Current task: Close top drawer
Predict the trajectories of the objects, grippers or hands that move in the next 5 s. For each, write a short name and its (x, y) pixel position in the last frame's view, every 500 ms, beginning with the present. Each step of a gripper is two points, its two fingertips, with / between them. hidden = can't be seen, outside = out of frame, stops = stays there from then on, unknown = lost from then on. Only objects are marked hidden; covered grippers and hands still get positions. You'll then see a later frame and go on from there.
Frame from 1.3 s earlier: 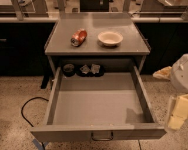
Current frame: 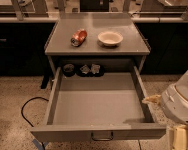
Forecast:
gray top drawer with metal handle: (99, 102) (99, 102) (99, 102) (99, 102) (99, 102) (99, 102) (99, 100) (99, 98) (99, 98) (99, 93) (98, 89)
robot gripper with yellow fingers: (142, 101)/(176, 149) (146, 118)/(179, 149) (146, 136)/(176, 149) (138, 147)/(166, 149) (126, 144)/(154, 149) (117, 139)/(146, 149) (115, 133)/(143, 149) (112, 128)/(140, 149) (112, 128)/(140, 149) (117, 118)/(141, 148) (117, 111)/(139, 146)

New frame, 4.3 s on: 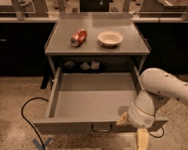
gray top drawer with metal handle: (99, 97) (98, 89) (98, 85) (98, 82) (98, 82) (98, 82) (98, 81) (98, 77) (98, 75) (97, 74) (97, 71)
robot gripper with yellow fingers: (116, 124)/(142, 149) (117, 111)/(140, 146) (118, 102)/(137, 134) (118, 94)/(135, 123) (116, 98)/(134, 127) (115, 101)/(133, 128) (116, 100)/(131, 124) (116, 94)/(130, 117) (115, 89)/(127, 114) (115, 86)/(125, 108) (117, 77)/(126, 99)

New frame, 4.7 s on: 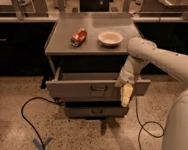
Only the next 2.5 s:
gray top drawer with metal handle: (97, 73) (97, 70) stops
robot gripper with yellow fingers: (115, 86)/(124, 106) (119, 73)/(127, 96) (120, 69)/(127, 91) (119, 75)/(126, 97) (117, 80)/(125, 101) (118, 80)/(125, 99)

